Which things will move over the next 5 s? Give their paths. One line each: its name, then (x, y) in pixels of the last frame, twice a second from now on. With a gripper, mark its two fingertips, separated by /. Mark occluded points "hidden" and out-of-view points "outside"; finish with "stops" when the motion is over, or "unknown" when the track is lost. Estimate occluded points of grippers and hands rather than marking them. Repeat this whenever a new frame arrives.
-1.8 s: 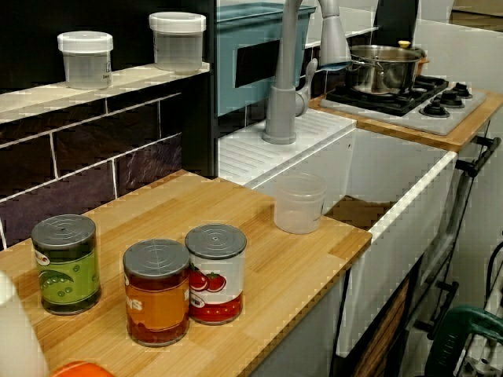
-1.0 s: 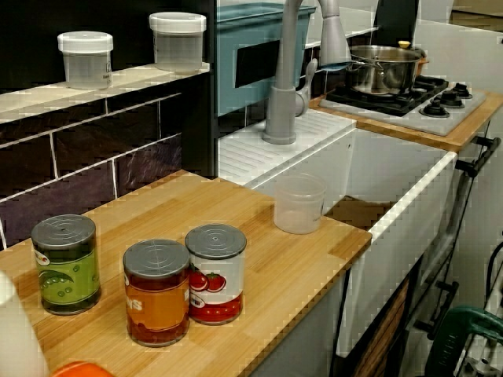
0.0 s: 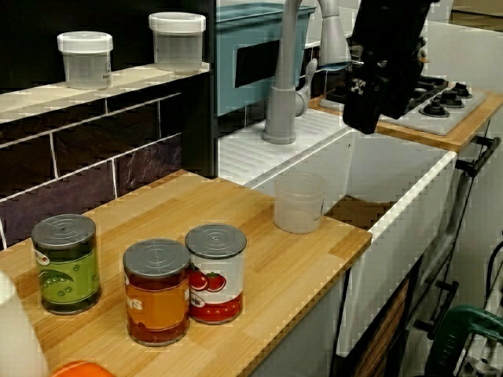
clear plastic jar: (299, 203) (299, 203) (299, 203) (299, 203) (299, 203) (299, 203) (299, 203) (304, 204) (309, 205) (292, 186) (260, 164)
black robot gripper: (360, 129)/(391, 115) (339, 157)/(363, 144) (322, 173)/(341, 160) (311, 168)/(330, 156) (299, 164)/(319, 153) (294, 172)/(313, 160) (292, 187)/(311, 173) (300, 193)/(314, 182) (309, 200)/(317, 191) (292, 182)/(297, 175) (259, 158)/(265, 152)

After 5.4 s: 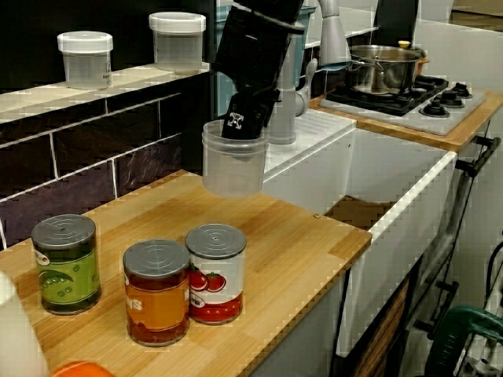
clear plastic jar: (235, 159) (222, 167) (215, 177) (217, 188) (220, 198) (221, 207) (220, 210) (218, 214) stops
black robot gripper: (235, 152)/(241, 146) (223, 158)/(229, 153) (217, 167)/(221, 162) (218, 179)/(223, 173) (219, 191)/(224, 184) (219, 200)/(225, 192) (214, 200)/(221, 187) (209, 200)/(218, 182) (208, 196)/(218, 176) (209, 193)/(219, 171) (209, 193)/(219, 171)

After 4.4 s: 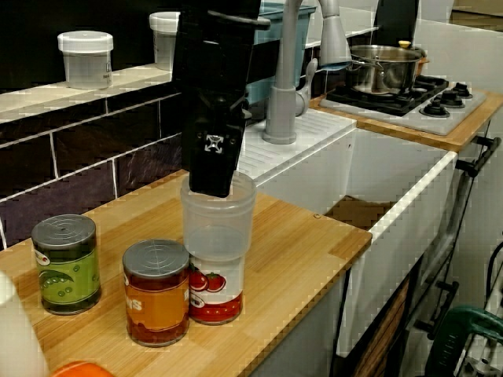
black robot gripper: (209, 193)/(219, 171) (209, 193)/(219, 171) (209, 193)/(219, 171) (211, 187)/(219, 165) (212, 180)/(220, 159) (213, 174)/(221, 153) (189, 175)/(211, 156) (161, 178)/(198, 160) (140, 183)/(185, 164) (119, 188)/(172, 168) (121, 186)/(176, 166)

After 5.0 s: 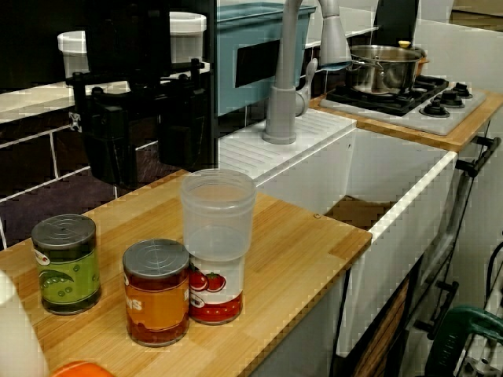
clear plastic jar: (218, 214) (218, 214) (218, 214) (218, 214) (218, 214) (218, 214) (218, 214) (213, 212) (209, 211) (204, 196) (203, 177)
black robot gripper: (121, 186)/(176, 166) (131, 184)/(186, 163) (141, 181)/(196, 160) (150, 192)/(202, 168) (158, 202)/(208, 176) (162, 208)/(210, 182) (163, 212)/(209, 186) (169, 223)/(204, 203) (174, 233)/(199, 220) (177, 220)/(194, 211) (182, 198)/(194, 192)

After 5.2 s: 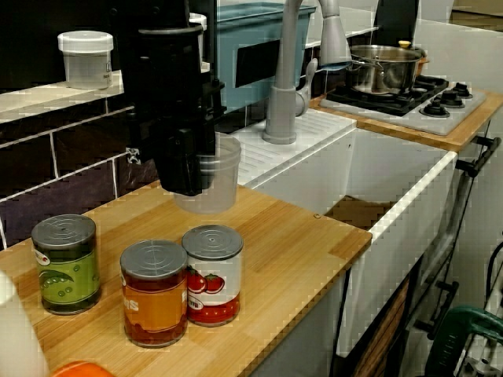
clear plastic jar: (206, 173) (230, 165) (255, 158) (277, 152) (280, 160) (271, 174) (262, 188) (260, 194) (262, 195) stops
black robot gripper: (186, 194)/(196, 188) (213, 184)/(223, 178) (240, 174)/(249, 169) (264, 166)/(272, 161) (269, 170)/(277, 165) (261, 183)/(270, 178) (252, 196)/(263, 190) (236, 201)/(252, 193) (214, 201)/(237, 191) (192, 201)/(223, 188) (183, 207)/(219, 194)

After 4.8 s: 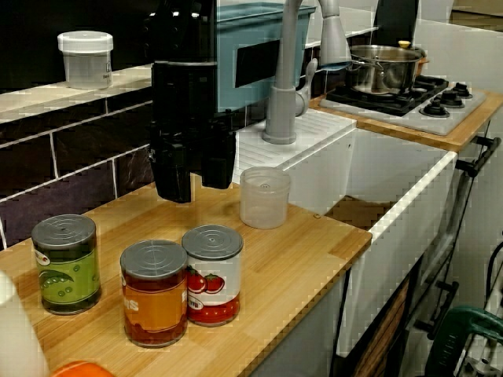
black robot gripper: (178, 201)/(215, 187) (191, 216)/(225, 204) (199, 223)/(229, 211) (202, 220)/(225, 206) (205, 218)/(220, 201) (214, 215)/(222, 196) (250, 215)/(250, 196) (285, 215)/(278, 196) (270, 210)/(270, 192) (242, 204)/(253, 186) (226, 200)/(242, 182)

